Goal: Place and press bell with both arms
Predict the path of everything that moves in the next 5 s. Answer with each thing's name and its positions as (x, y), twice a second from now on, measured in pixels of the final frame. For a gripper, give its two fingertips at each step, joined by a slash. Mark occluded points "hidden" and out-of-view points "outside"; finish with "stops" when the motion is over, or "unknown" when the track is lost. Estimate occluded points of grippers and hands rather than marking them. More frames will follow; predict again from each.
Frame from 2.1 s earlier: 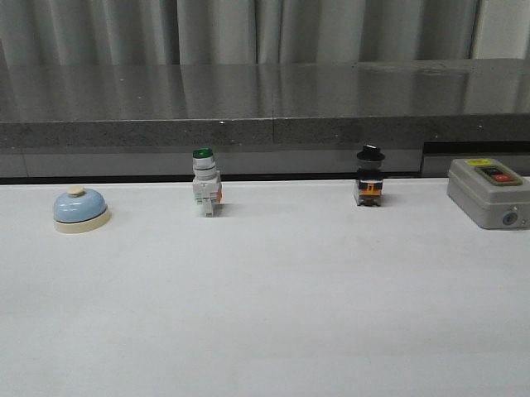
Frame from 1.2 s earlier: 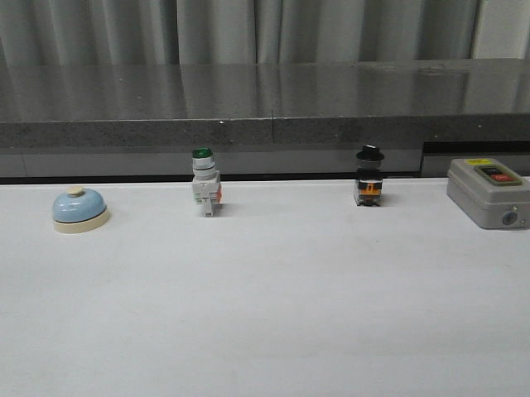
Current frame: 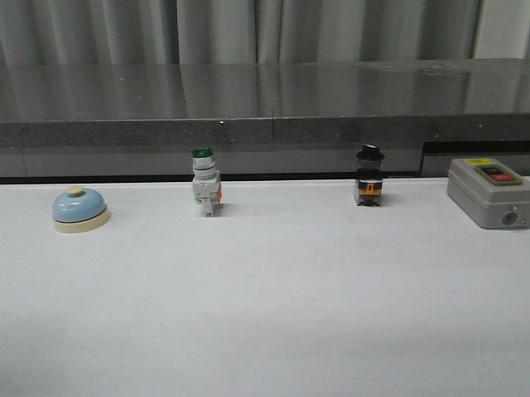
blue and cream call bell: (80, 210) (80, 210) (80, 210) (80, 210) (80, 210) (80, 210) (75, 211) (97, 175) (138, 114) (244, 143) (272, 227)
left gripper: outside outside outside (0, 130)/(75, 138) (13, 157)/(86, 162) (34, 201)/(106, 203) (46, 219)/(106, 220) (73, 182)/(127, 185) (114, 120)/(171, 126) (222, 146)/(278, 159) (248, 228)/(301, 246)

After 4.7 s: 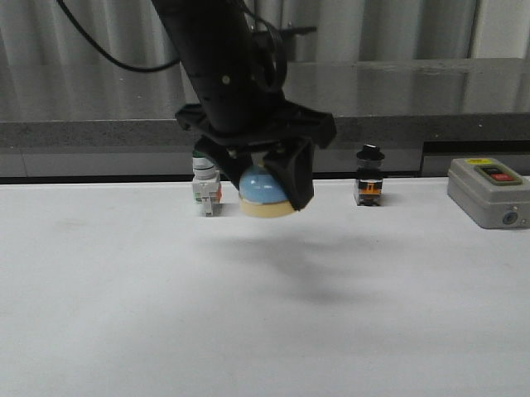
blue and cream call bell: (268, 190) (274, 251) (276, 256) (278, 261) stops
left gripper: (246, 193)/(300, 208) (250, 251)/(302, 270) (250, 255)/(314, 275) (250, 233)/(326, 251) (217, 106)/(301, 109) (167, 26)/(252, 18) outside outside outside outside outside

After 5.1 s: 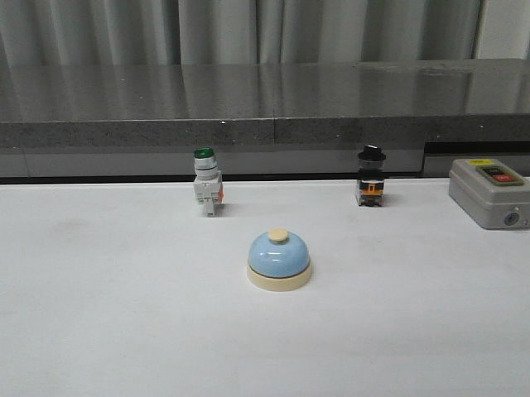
right gripper: outside outside outside outside outside outside outside outside (454, 114)/(463, 122) (334, 162)/(342, 167) (277, 204)/(284, 208)

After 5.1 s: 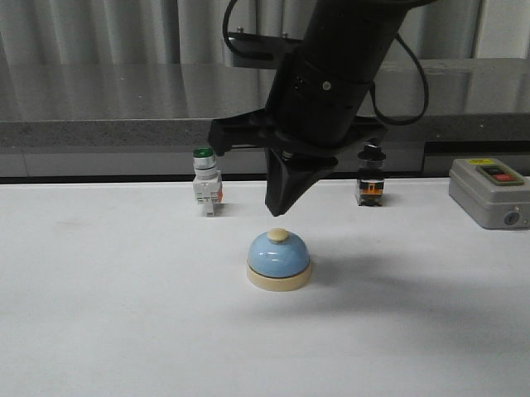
right gripper: (270, 211)/(277, 216) (274, 221)/(281, 226) (276, 229)/(283, 233) (293, 166)/(300, 171) (400, 59)/(405, 65) (527, 16)/(528, 20) outside outside outside outside outside

